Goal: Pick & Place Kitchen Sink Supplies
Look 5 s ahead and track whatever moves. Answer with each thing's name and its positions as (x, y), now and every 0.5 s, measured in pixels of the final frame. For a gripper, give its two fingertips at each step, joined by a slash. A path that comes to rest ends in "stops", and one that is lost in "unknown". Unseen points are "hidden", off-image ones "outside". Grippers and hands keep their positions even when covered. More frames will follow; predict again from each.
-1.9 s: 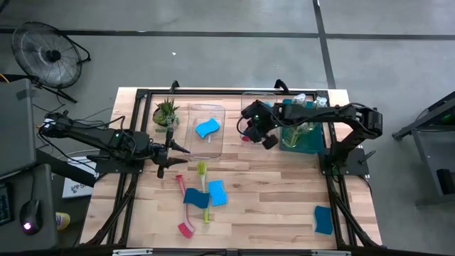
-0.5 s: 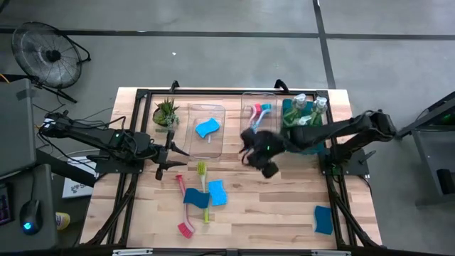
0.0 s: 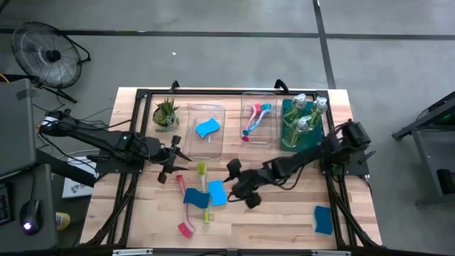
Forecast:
robot's left gripper: (191, 161)/(189, 169) (191, 169)/(188, 176) (189, 172)/(187, 179) (189, 173)/(186, 180) stops
robot's right gripper: (229, 193)/(224, 183) (242, 198)/(241, 186) (286, 214)/(292, 205) (311, 223)/(322, 217) (313, 224)/(327, 219) (316, 224)/(330, 220) (314, 223)/(328, 219) (309, 228)/(322, 223) (313, 227)/(319, 225) (317, 225)/(318, 225) (305, 218)/(305, 218)

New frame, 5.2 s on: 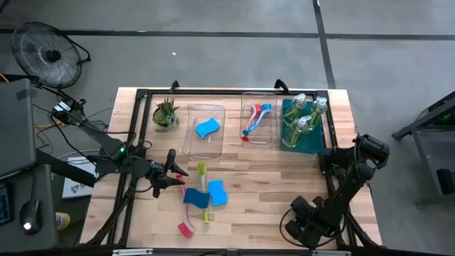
blue wavy sponge: hidden (279, 199) (265, 195) (247, 190) (230, 185) (218, 180) (214, 173) (211, 168) (210, 166) stops
robot's left gripper: (188, 176)/(185, 183) (189, 173)/(187, 180) (193, 170)/(191, 178) (205, 173)/(203, 180) (213, 165)/(209, 173) (211, 167)/(208, 174) (211, 167)/(208, 174) (211, 165)/(207, 173) (212, 163)/(209, 171) (211, 167)/(211, 167) (212, 167)/(212, 167)
robot's right gripper: (298, 214)/(298, 214) (283, 204)/(283, 204) (270, 196)/(270, 195) (261, 187)/(261, 186) (232, 185)/(232, 185) (223, 181)/(223, 181) (218, 174)/(218, 174) (215, 168)/(215, 168) (214, 165)/(214, 165) (214, 165)/(214, 165) (215, 169)/(213, 161)

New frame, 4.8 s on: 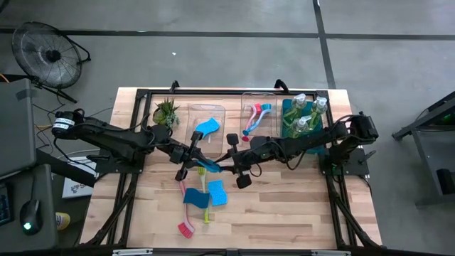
blue wavy sponge: (210, 166) (213, 159) (211, 150) (209, 140) (206, 131) (206, 133) (207, 133) (208, 139) (210, 147) stops
robot's left gripper: (211, 167)/(211, 167) (215, 160)/(215, 160) (217, 146)/(217, 147) (213, 131)/(213, 131) (211, 126)/(211, 126) (211, 126)/(212, 129) (212, 122)/(213, 128) (213, 128)/(212, 134) (211, 160)/(208, 167) (195, 181)/(192, 187) (196, 182)/(187, 196)
robot's right gripper: (214, 167)/(213, 163) (221, 169)/(218, 157) (238, 165)/(237, 151) (243, 168)/(242, 154) (253, 153)/(257, 141) (268, 165)/(273, 153) (275, 180)/(279, 168) (274, 182)/(279, 170) (271, 189)/(275, 177) stops

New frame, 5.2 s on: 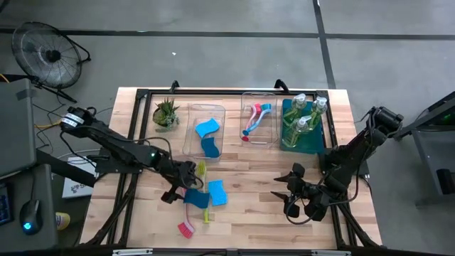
robot's left gripper: (195, 185)/(186, 200) (199, 184)/(191, 200) (199, 186)/(191, 202) (198, 185)/(190, 201) (197, 189)/(189, 205) (199, 187)/(191, 202) (199, 187)/(191, 202) (197, 190)/(193, 200) (196, 192)/(194, 198) (194, 196)/(193, 198) (194, 198)/(194, 199)

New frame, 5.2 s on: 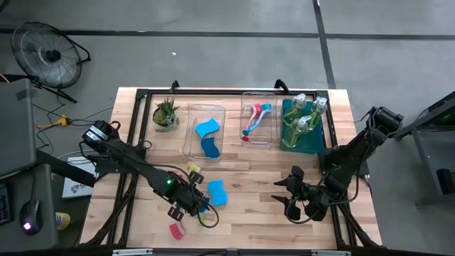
blue wavy sponge: (197, 201) (198, 193) (205, 182) hidden (206, 134) (205, 132) (205, 136) (204, 136) (204, 138) stops
robot's left gripper: (195, 197)/(195, 198) (196, 187)/(196, 188) (203, 175)/(202, 176) (206, 153)/(206, 154) (203, 136)/(203, 137) (205, 128)/(204, 128) (204, 128)/(204, 129) (199, 132)/(199, 134) (201, 132)/(199, 138) (202, 132)/(197, 143) (203, 131)/(197, 143)

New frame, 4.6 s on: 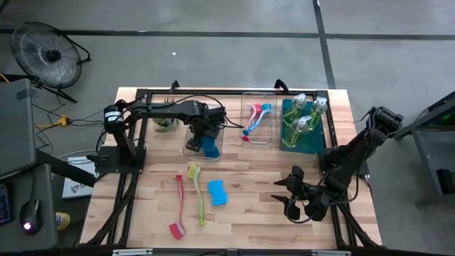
robot's left gripper: (204, 131)/(199, 143) (203, 131)/(197, 143) (207, 133)/(200, 145) (202, 131)/(194, 145) (206, 123)/(199, 138) (213, 132)/(203, 148) (206, 153)/(194, 169) (195, 158)/(187, 176) (192, 161)/(187, 180) (190, 163)/(187, 182) (187, 168)/(183, 187)
robot's right gripper: (271, 196)/(274, 184) (271, 194)/(274, 183) (271, 195)/(273, 183) (271, 195)/(273, 183) (271, 194)/(273, 182) (266, 190)/(268, 179) (259, 194)/(259, 182) (245, 191)/(243, 178) (236, 199)/(232, 187) (223, 200)/(227, 190) (218, 191)/(225, 183)

